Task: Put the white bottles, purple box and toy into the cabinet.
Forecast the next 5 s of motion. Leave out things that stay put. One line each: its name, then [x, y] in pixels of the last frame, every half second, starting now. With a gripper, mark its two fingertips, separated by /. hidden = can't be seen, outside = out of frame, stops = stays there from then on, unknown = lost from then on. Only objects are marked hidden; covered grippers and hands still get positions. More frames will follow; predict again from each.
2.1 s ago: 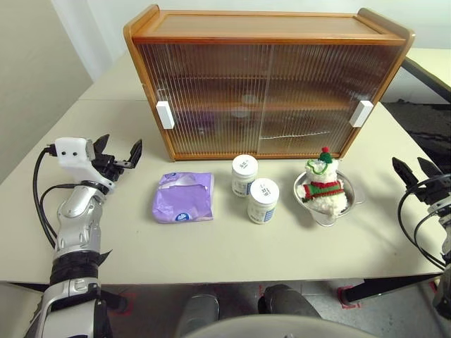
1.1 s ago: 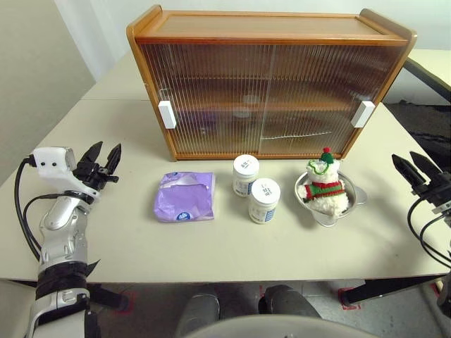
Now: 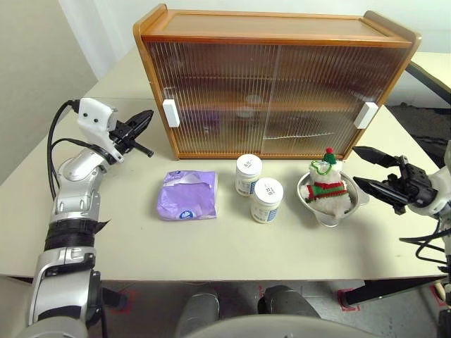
ribbed glass sliding door: [216, 98] [220, 98] [224, 98] [229, 98] [243, 99] [265, 99] [285, 100] [281, 99] [279, 99] [282, 99] [290, 99]
left gripper: [151, 110]/[154, 111] [160, 103]/[162, 106] [167, 103]/[169, 106] [179, 109]/[180, 112] [194, 113]/[195, 116] [218, 114]/[219, 117] [242, 115]/[244, 118] [249, 113]/[250, 116] [230, 115]/[232, 117] [234, 111]/[235, 113] [242, 110]/[243, 113]
right gripper: [353, 177]/[352, 148] [344, 181]/[347, 149] [341, 183]/[344, 151] [341, 183]/[343, 151] [341, 183]/[343, 151] [339, 183]/[342, 151] [338, 182]/[342, 150] [339, 176]/[343, 145] [337, 177]/[341, 146] stops

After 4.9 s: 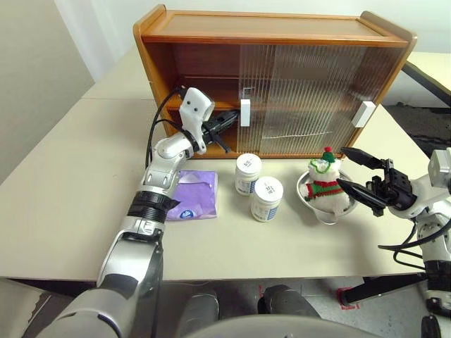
ribbed glass sliding door: [287, 99] [304, 99] [300, 98] [303, 99] [303, 99] [301, 99] [303, 100] [306, 101] stops
purple tissue pack: [187, 195] [187, 196] [183, 198] [185, 197] [184, 198] [183, 199] [189, 159] [198, 109] [200, 93] [202, 76] [210, 74]
left gripper: [238, 110]/[240, 113] [256, 110]/[257, 112] [235, 108]/[243, 116] [187, 134]/[204, 157] [153, 176]/[173, 184] [165, 197]/[167, 199] [168, 160]/[170, 162] [173, 113]/[176, 116] [177, 99]/[180, 101] [180, 84]/[184, 86] [187, 76]/[191, 78]
right gripper: [336, 180]/[340, 149] [336, 180]/[340, 149] [335, 181]/[340, 150] [331, 184]/[333, 151] [331, 187]/[332, 152] stops

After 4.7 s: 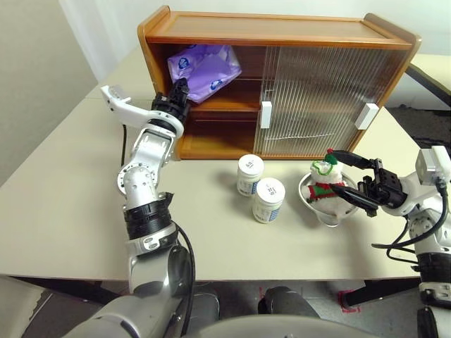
purple tissue pack: [204, 70] [214, 77] [217, 80] [220, 79] [221, 79] [217, 78] [214, 76] stops
left gripper: [183, 78]/[187, 80] [190, 75]/[194, 77] [195, 72]/[199, 74] [209, 83]/[213, 86] [220, 99]/[223, 101] [213, 99]/[216, 100] [205, 91]/[208, 93] [198, 101]/[206, 109] [199, 132]/[217, 150] [221, 163]/[236, 184] [230, 169]/[243, 192]
right gripper: [329, 184]/[329, 152] [329, 184]/[329, 152] [329, 185]/[330, 153] [329, 188]/[329, 155] [329, 190]/[329, 156] [327, 191]/[328, 157] [326, 190]/[327, 157] [327, 191]/[327, 157] [329, 192]/[327, 158] [326, 192]/[321, 158] [323, 190]/[320, 157]

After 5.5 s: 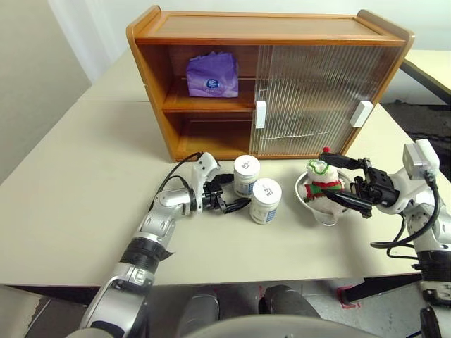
white bottle: [246, 176] [246, 176] [238, 166] [225, 146] [221, 138] [217, 134] [214, 130] stops
left gripper: [240, 176]/[251, 200] [244, 173]/[256, 193] [236, 165]/[249, 181] [221, 147]/[237, 158] [215, 141]/[232, 149] [211, 139]/[228, 145] [207, 137]/[225, 142] [205, 137]/[225, 142] [203, 140]/[225, 143] [202, 145]/[219, 147] [201, 144]/[205, 146]

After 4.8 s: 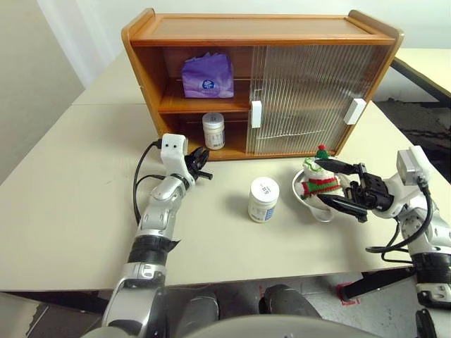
white bottle: [214, 131] [214, 131] [220, 131] [227, 130] [235, 130] stops
left gripper: [204, 147]/[209, 150] [198, 139]/[201, 141] [205, 136]/[208, 138] [213, 133]/[216, 135] [223, 130]/[225, 132] [217, 134]/[224, 140] [211, 146]/[226, 159] [229, 174]/[240, 201] [244, 191]/[250, 220] [259, 196]/[266, 227] [264, 197]/[271, 223]
right gripper: [317, 195]/[314, 161] [317, 195]/[314, 161] [316, 195]/[314, 161] [316, 194]/[314, 161] [315, 194]/[314, 161] [316, 192]/[314, 159] [316, 191]/[314, 158] [316, 187]/[314, 156] [312, 180]/[315, 151] stops

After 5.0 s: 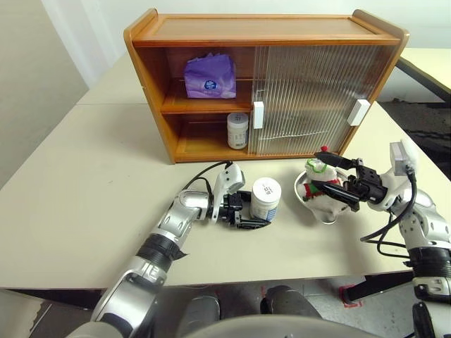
ribbed glass sliding door: [301, 99] [301, 99] [301, 99] [301, 99] [300, 98] [300, 98] [300, 97] [297, 97] [292, 96] stops
purple tissue pack: [210, 77] [210, 77] [209, 76] [210, 75] [211, 75] [211, 75] [211, 75] [208, 75] [202, 76] [200, 77] [197, 77]
white bottle: [265, 201] [247, 179] [224, 153] [207, 133] [207, 131] [207, 130] [215, 128] [212, 127] [207, 127] [204, 128] [202, 129]
left gripper: [264, 197]/[271, 223] [244, 178]/[256, 198] [220, 155]/[236, 167] [201, 138]/[220, 144] [201, 136]/[221, 142] [201, 135]/[220, 141] [209, 132]/[228, 137] [206, 131]/[225, 136] [201, 132]/[220, 136] [197, 134]/[217, 138] [194, 135]/[215, 139]
right gripper: [311, 181]/[314, 154] [312, 181]/[314, 153] [313, 181]/[314, 152] [316, 182]/[314, 150] [316, 184]/[315, 153] stops

